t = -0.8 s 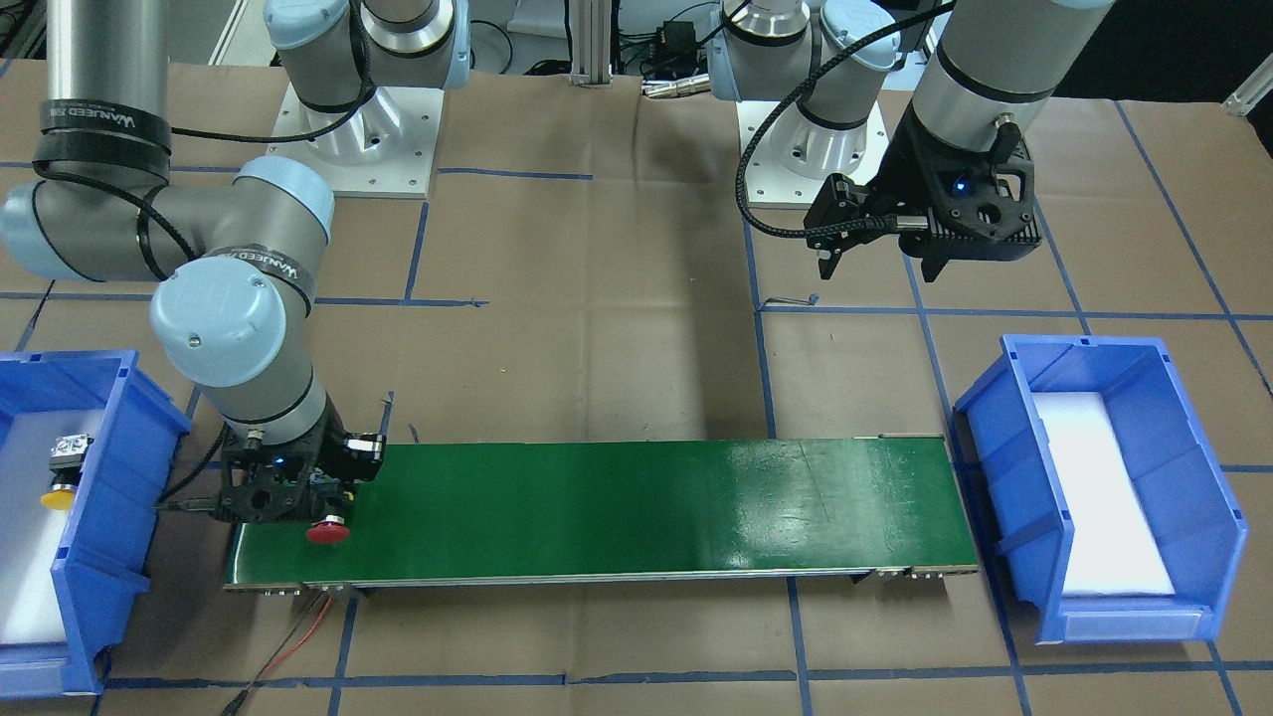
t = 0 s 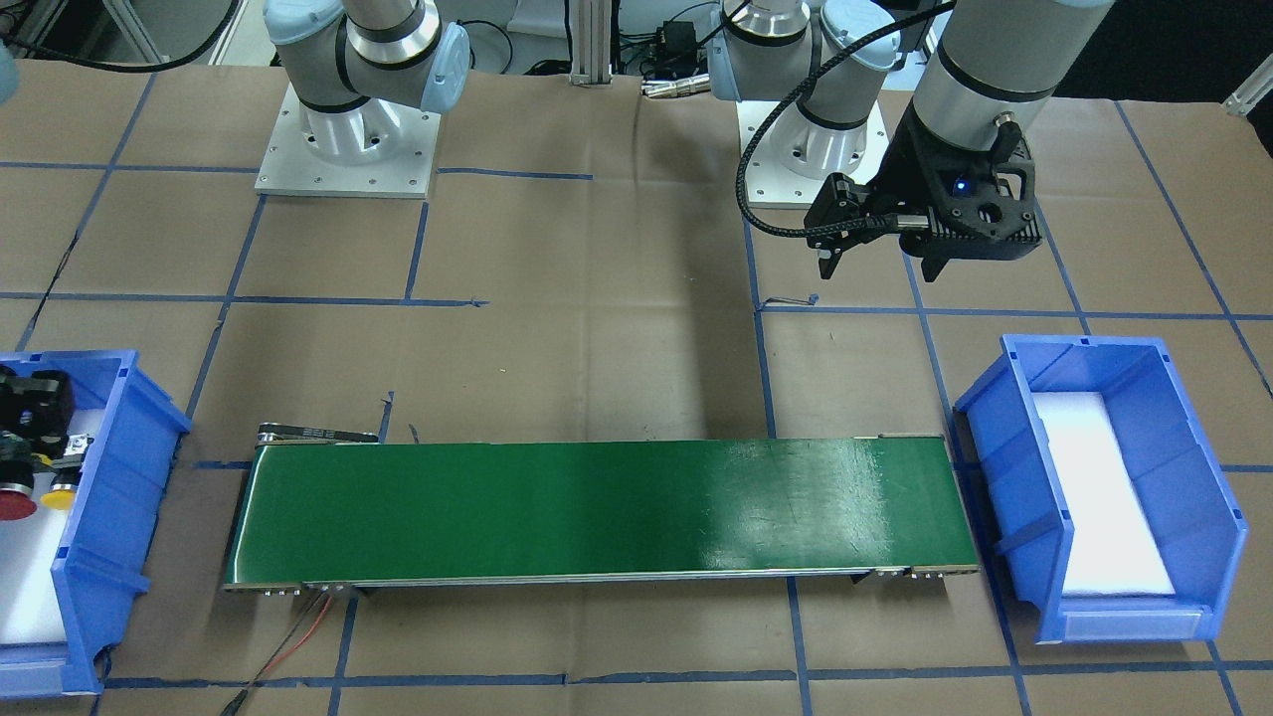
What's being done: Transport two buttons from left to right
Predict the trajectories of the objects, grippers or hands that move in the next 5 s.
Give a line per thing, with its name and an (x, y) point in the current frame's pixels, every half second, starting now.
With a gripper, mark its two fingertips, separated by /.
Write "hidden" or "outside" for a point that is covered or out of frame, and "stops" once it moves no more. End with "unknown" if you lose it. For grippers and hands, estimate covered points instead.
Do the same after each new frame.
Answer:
red push button: (14, 487) hidden hidden hidden hidden (24, 576) stops
robot's right gripper: (64, 447)/(12, 448) outside outside (32, 540)/outside (56, 542)/(18, 545) (58, 552)/outside (39, 551)/outside outside (110, 367)/outside (342, 288)/(237, 290) (385, 236)/(286, 235)

